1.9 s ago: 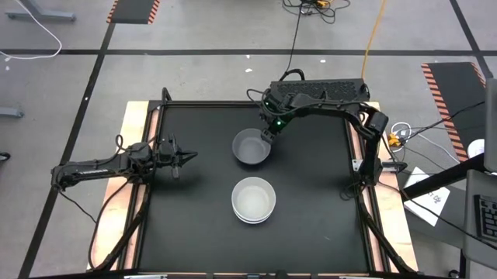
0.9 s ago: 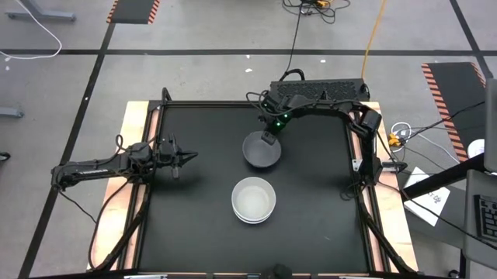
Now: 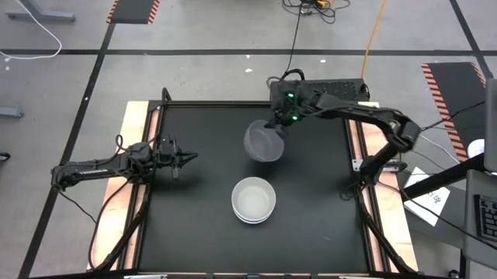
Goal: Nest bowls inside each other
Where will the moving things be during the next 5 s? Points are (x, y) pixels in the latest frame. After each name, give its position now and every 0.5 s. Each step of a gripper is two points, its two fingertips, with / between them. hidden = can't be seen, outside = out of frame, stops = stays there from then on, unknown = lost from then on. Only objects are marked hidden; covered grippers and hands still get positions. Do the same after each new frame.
gray bowl: (264, 141) (287, 153) (296, 163) (297, 170) (296, 178) (284, 182) (267, 185) (265, 189) (264, 193) stops
stack of white bowls: (253, 200) (253, 200) (253, 200) (253, 200) (253, 200) (253, 200) (254, 200) (257, 200) (261, 199) stops
right gripper: (266, 127)/(265, 124) (290, 139)/(290, 136) (300, 149)/(300, 146) (301, 156)/(301, 153) (297, 162)/(297, 159) (283, 165)/(283, 162) (267, 167)/(267, 164) (267, 172)/(266, 169) (266, 177)/(266, 173) (271, 178)/(270, 174) (271, 181)/(270, 177)

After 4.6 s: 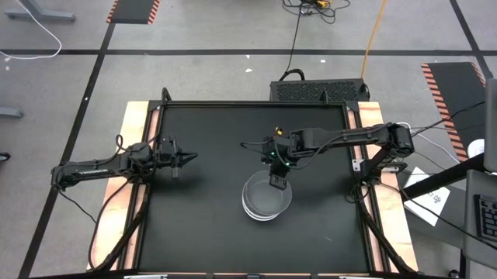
right gripper: (272, 178)/(271, 174) (270, 181)/(270, 177) (266, 180)/(266, 176) (266, 177)/(266, 174) (266, 177)/(265, 173) (266, 178)/(265, 174) (268, 182)/(269, 178) (266, 184)/(268, 178) (264, 183)/(263, 179) (277, 179)/(277, 176) (292, 177)/(292, 175)

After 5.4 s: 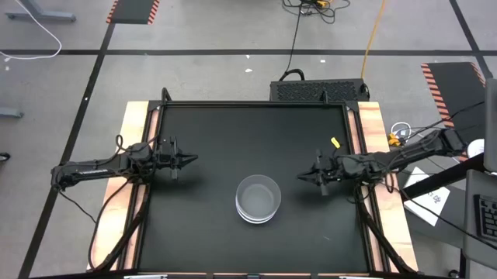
right gripper: (297, 177)/(297, 175) (300, 174)/(300, 172) (305, 171)/(305, 169) (310, 168)/(310, 166) (312, 166)/(312, 164) stops

